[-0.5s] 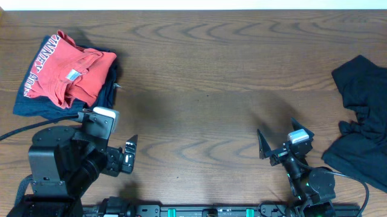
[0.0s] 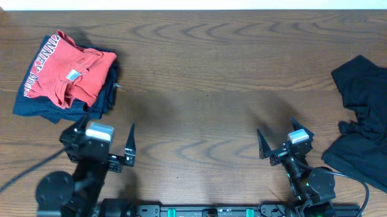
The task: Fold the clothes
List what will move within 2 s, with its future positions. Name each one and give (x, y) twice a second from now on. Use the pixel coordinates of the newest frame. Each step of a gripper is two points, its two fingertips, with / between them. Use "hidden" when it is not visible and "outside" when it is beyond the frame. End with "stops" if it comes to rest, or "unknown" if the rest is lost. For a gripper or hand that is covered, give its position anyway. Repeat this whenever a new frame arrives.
robot's left gripper: (93, 112)/(134, 123) (104, 118)/(141, 126) (116, 119)/(148, 127) stops

